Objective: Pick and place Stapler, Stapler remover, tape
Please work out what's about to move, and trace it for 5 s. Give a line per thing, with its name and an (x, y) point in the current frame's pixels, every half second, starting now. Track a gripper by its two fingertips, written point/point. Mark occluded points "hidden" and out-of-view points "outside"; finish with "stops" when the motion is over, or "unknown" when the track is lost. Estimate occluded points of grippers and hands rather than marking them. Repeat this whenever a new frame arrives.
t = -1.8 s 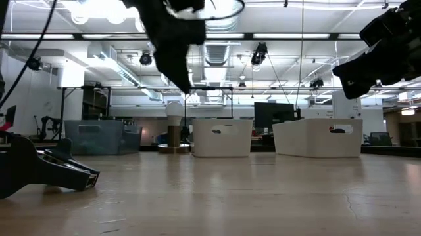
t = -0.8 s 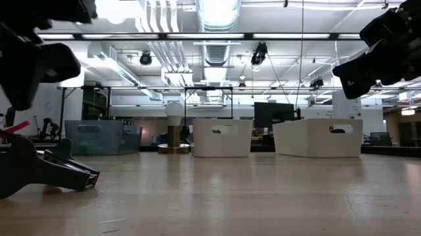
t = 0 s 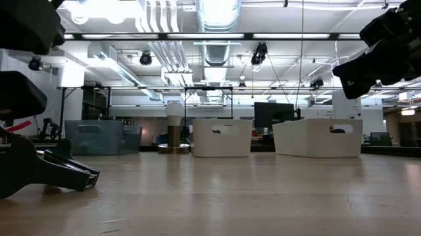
red tape roll: hidden hidden hidden (141, 64) (211, 55) (219, 84) (222, 115) (224, 129) (224, 130) hidden hidden
robot's left gripper: outside outside outside (156, 67)/(155, 65) (214, 51)/(216, 50) (208, 82)/(211, 81) (221, 116)/(224, 115) (223, 127)/(225, 126) (223, 126)/(227, 125) (217, 107)/(223, 101) (184, 56)/(179, 41)

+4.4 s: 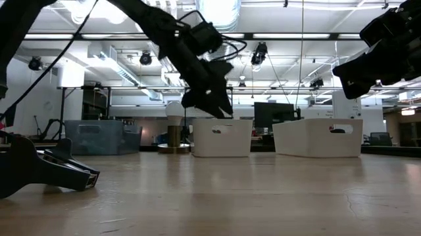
black staple remover: (43, 168) (43, 168) (43, 168) (43, 168) (43, 168) (43, 168) (47, 168) (57, 167) (91, 127) (119, 89) (121, 70)
robot's left gripper: (221, 115)/(228, 110) (195, 66)/(194, 52) (131, 52)/(113, 32) (93, 109)/(75, 97) (77, 135)/(52, 118) (79, 156)/(54, 143) (73, 154)/(61, 147) (75, 143)/(74, 142) (85, 113)/(85, 113) (119, 68)/(119, 68) (113, 53)/(114, 54)

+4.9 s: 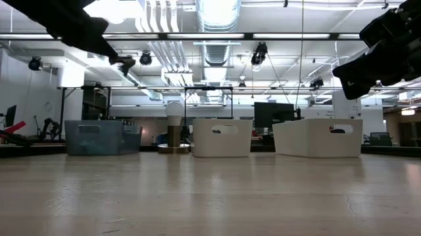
black staple remover: (123, 64) (112, 91) (101, 117) (95, 133) hidden hidden hidden hidden hidden hidden hidden
robot's left gripper: (115, 50)/(115, 50) (99, 88)/(99, 88) (97, 111)/(98, 112) (97, 113)/(99, 114) (106, 114)/(110, 114) (110, 99)/(116, 95) (70, 88)/(62, 72) outside outside outside outside

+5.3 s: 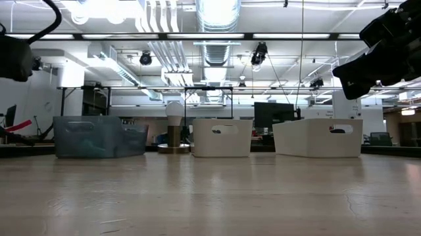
teal stapler: hidden (37, 127) (83, 106) (119, 95) (111, 116) (104, 135) (97, 144) (94, 148) stops
robot's left gripper: outside (43, 104)/(43, 104) (113, 57)/(113, 57) (115, 84)/(115, 84) (112, 102)/(112, 102) (110, 112)/(111, 112) (112, 113)/(113, 113) (153, 92)/(153, 92) (169, 65)/(169, 65) (140, 73)/(140, 72) (113, 62)/(113, 62)
robot's right gripper: (334, 73)/(334, 73) (334, 73)/(334, 73) (334, 73)/(334, 73) (334, 73)/(334, 73) (334, 73)/(334, 73) (334, 73)/(334, 73) (334, 73)/(334, 73) (334, 73)/(334, 73) (332, 66)/(332, 66) (328, 62)/(328, 62) (333, 58)/(333, 58)

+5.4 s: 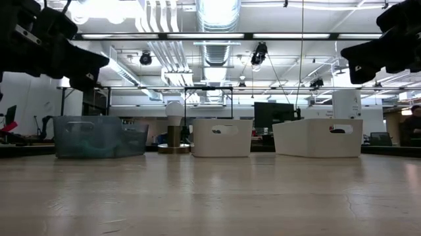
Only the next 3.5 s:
robot's left gripper: (105, 57)/(104, 57) (99, 45)/(99, 45) (98, 65)/(98, 64) stops

